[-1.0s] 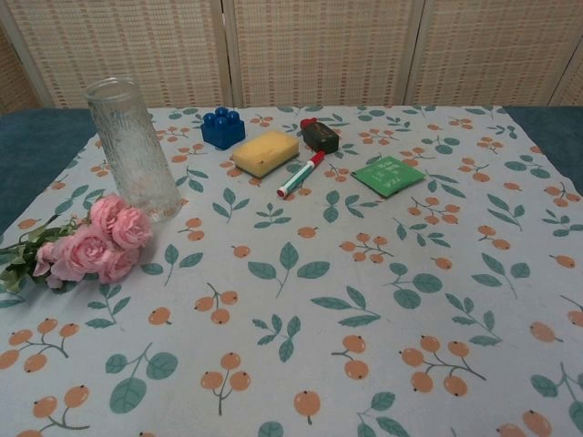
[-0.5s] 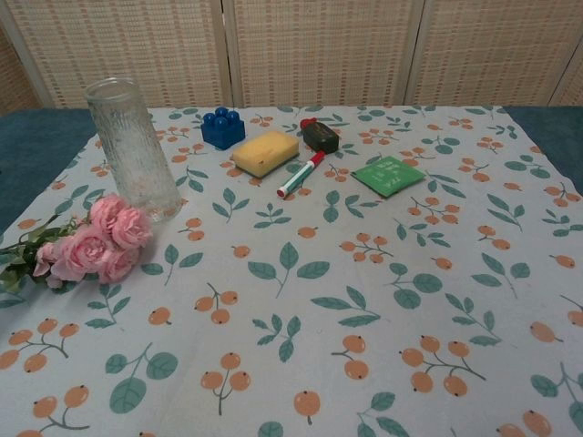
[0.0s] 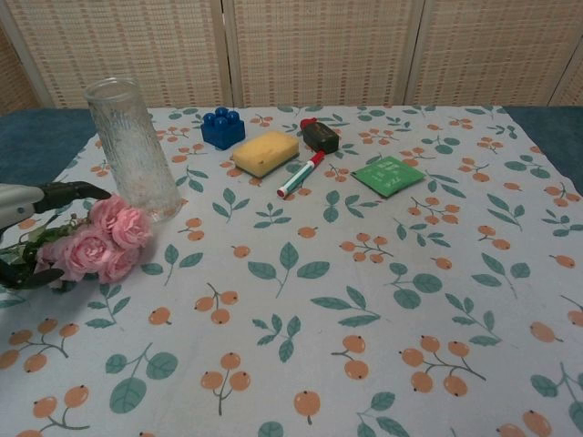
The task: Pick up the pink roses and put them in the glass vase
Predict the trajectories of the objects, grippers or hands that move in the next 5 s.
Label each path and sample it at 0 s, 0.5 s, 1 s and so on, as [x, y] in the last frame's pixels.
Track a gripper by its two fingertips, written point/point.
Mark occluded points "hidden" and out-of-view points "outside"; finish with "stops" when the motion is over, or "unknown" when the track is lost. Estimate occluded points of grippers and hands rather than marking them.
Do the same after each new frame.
pink rose bouquet: [77, 246] [77, 248] [74, 251] [66, 260] [56, 202] hidden [86, 5] [113, 19] [103, 23] [112, 38] [126, 51]
robot gripper: [110, 195]/[63, 272] [133, 200]/[93, 269] [106, 208]/[77, 282] [94, 217]/[73, 278] [60, 168]/[59, 223] outside outside outside outside outside [122, 9]/[134, 32]

